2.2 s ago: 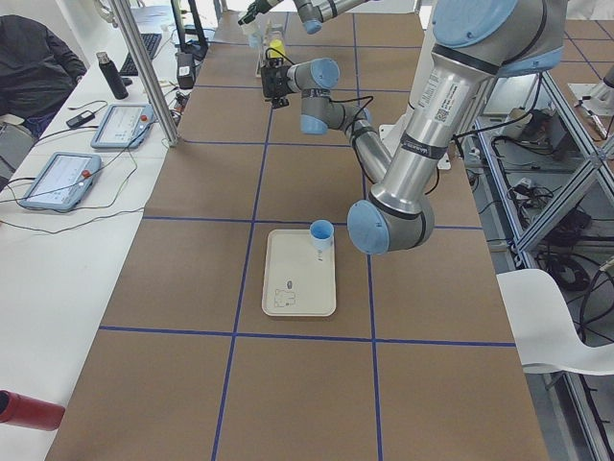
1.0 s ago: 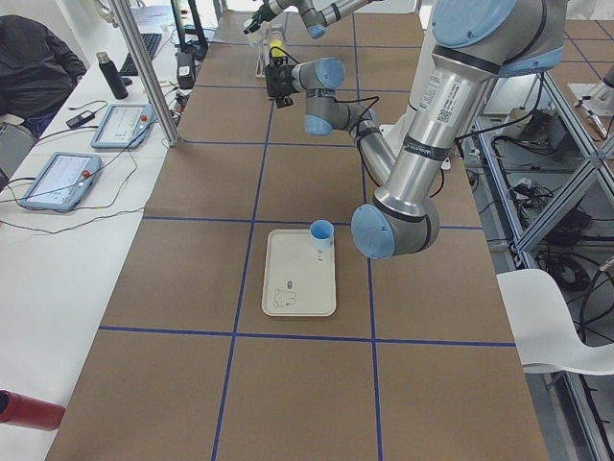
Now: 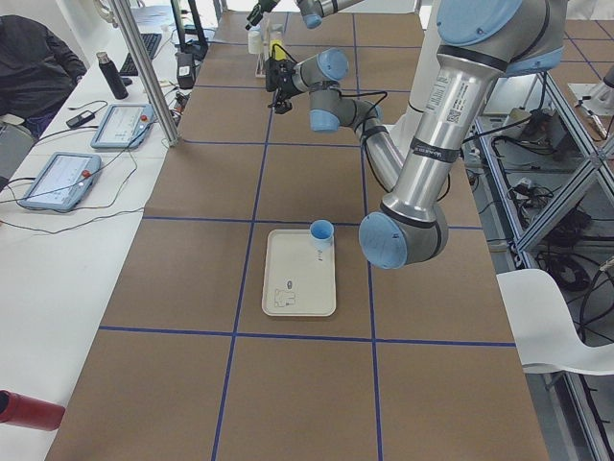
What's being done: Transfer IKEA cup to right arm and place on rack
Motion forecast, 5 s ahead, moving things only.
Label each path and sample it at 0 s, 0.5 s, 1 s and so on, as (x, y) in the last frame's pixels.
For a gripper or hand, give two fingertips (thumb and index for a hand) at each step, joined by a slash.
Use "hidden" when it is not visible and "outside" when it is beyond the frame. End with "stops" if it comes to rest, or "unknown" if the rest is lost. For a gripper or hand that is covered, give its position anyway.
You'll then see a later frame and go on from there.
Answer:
robot's left gripper: (270, 106)/(270, 79) (259, 127)/(262, 100) (259, 174)/(267, 150) (271, 213)/(281, 190) (286, 231)/(295, 208) (293, 244)/(301, 220) (305, 248)/(312, 225) (309, 251)/(316, 230) (312, 251)/(318, 232) (315, 249)/(320, 233) (319, 239)/(320, 238)
robot's right gripper: (248, 31)/(249, 22) (240, 9)/(242, 2) (247, 5)/outside (252, 10)/(255, 11) (255, 21)/(259, 24) (257, 23)/(261, 27) stops

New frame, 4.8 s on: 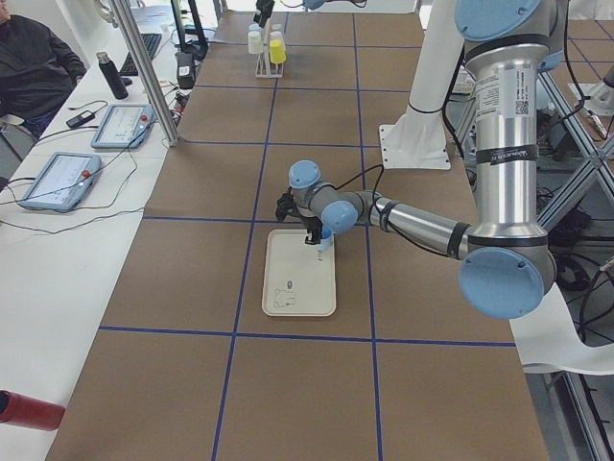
light blue cup: (322, 235) (319, 227) (289, 196) (260, 166) (245, 139) (241, 111) (243, 88) (243, 72) (237, 74) stops
person's hand: (5, 17)/(4, 9) (5, 23)/(4, 15) (7, 59)/(8, 58) (9, 95)/(12, 100) (6, 95)/(10, 101) outside outside outside outside outside (9, 118)/(13, 124)
robot's left gripper: (317, 245)/(320, 236) (324, 236)/(325, 235) (300, 223)/(300, 222) (260, 168)/(260, 167) (247, 139)/(247, 138) (253, 119)/(252, 118) (260, 88)/(259, 88) (254, 79)/(254, 79) (245, 86)/(244, 86) (242, 92)/(241, 91) (247, 89)/(247, 88)
robot's right gripper: (257, 24)/(262, 29) (257, 24)/(262, 29) (258, 24)/(262, 29) (258, 28)/(263, 33) (256, 35)/(262, 44) (258, 34)/(265, 47) (256, 29)/(263, 46) (256, 33)/(264, 52) (259, 41)/(267, 61) (256, 49)/(265, 69) (253, 57)/(262, 76)

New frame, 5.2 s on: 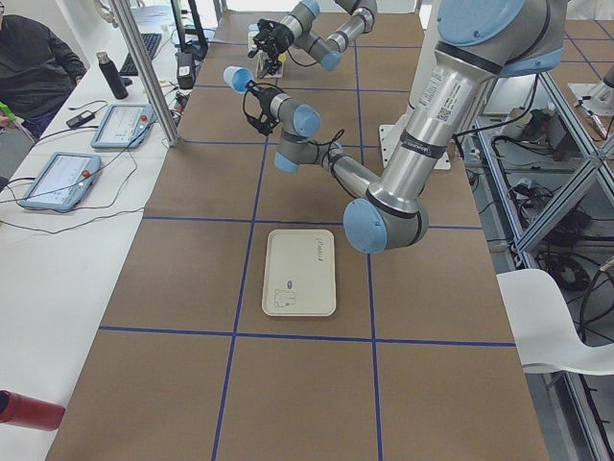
light blue cup: (237, 78) (242, 76) (246, 73) (249, 71) (252, 70) (252, 69) (255, 68) (253, 66) (248, 62) (243, 55) (241, 46)
person's hand: (9, 118)/(13, 124) (10, 118)/(16, 124) (12, 117)/(19, 125) (13, 116)/(23, 126) (15, 116)/(26, 130) (19, 120)/(31, 135) (17, 117)/(25, 133) (12, 121)/(19, 134) (7, 130)/(12, 139) (5, 134)/(9, 142) (8, 135)/(12, 144)
robot's left gripper: (248, 86)/(248, 86) (253, 84)/(252, 83) (258, 79)/(258, 79) (261, 77)/(261, 77) (262, 78)/(262, 78) (263, 77)/(262, 76) (265, 76)/(265, 76) (272, 81)/(264, 75) (277, 88)/(260, 73) (275, 93)/(260, 75) (271, 102)/(263, 78)
robot's right gripper: (251, 59)/(260, 78) (249, 60)/(258, 79) (250, 60)/(258, 79) (249, 60)/(258, 80) (247, 60)/(256, 80) (246, 59)/(255, 79) (245, 60)/(254, 80) (244, 64)/(250, 78) (241, 60)/(247, 74) (230, 43)/(235, 55) (231, 37)/(234, 40)

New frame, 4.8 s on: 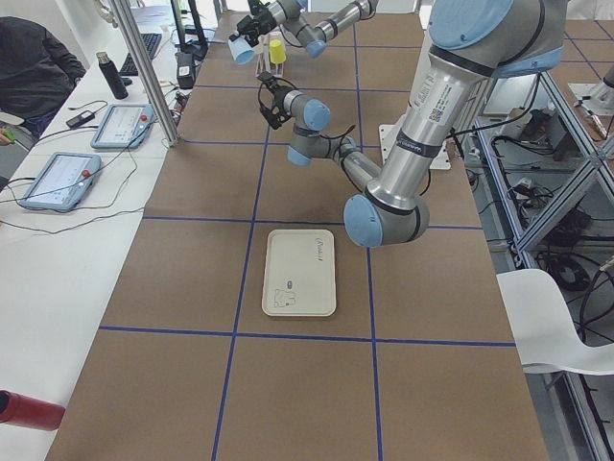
light blue cup: (241, 50) (241, 41) (242, 33) (250, 31) (251, 31) (252, 33) (253, 37) (253, 41) (254, 45) (255, 49) (255, 50)
person's hand: (5, 134)/(10, 142) (11, 137)/(14, 147) (17, 141)/(19, 152) (23, 147)/(24, 158) (24, 150)/(24, 161) stops
robot's left gripper: (272, 99)/(261, 78) (274, 109)/(268, 83) (275, 125)/(271, 99) (275, 131)/(271, 104) (275, 132)/(271, 106) (275, 133)/(272, 106) (276, 133)/(272, 107) (276, 134)/(272, 108) (276, 134)/(272, 108) (275, 133)/(272, 107) (271, 140)/(271, 113)
robot's right gripper: (233, 40)/(236, 47) (228, 34)/(232, 33) (236, 32)/(238, 25) (243, 32)/(245, 24) (244, 33)/(246, 25) (245, 35)/(246, 26) (246, 38)/(247, 29) (247, 43)/(249, 35) (248, 45)/(250, 34) (248, 43)/(250, 31) (248, 18)/(249, 8)

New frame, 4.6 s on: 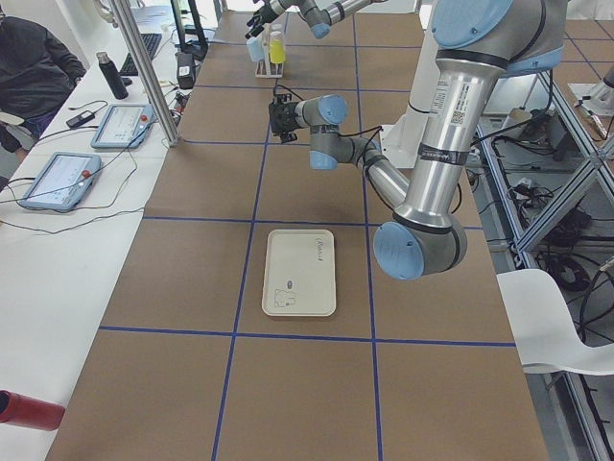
robot's left gripper: (275, 134)/(272, 107) (267, 145)/(269, 119) (253, 184)/(265, 161) (250, 222)/(266, 200) (245, 237)/(260, 213) (254, 267)/(268, 242) (254, 307)/(270, 279) (243, 321)/(261, 292) (230, 321)/(251, 294) (248, 322)/(268, 293) (259, 323)/(277, 292)
robot's right gripper: (248, 39)/(249, 28) (250, 11)/(252, 1) outside outside outside (297, 5)/outside (305, 10)/(305, 2) stops

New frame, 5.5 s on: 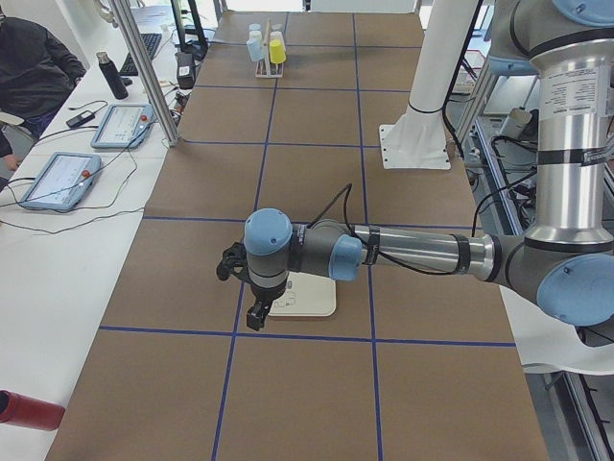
robot's left gripper: (260, 324)/(278, 293) (260, 324)/(278, 294) (260, 324)/(277, 294) (259, 324)/(277, 293) (259, 324)/(277, 294) (258, 324)/(276, 294) (255, 321)/(266, 289) stops

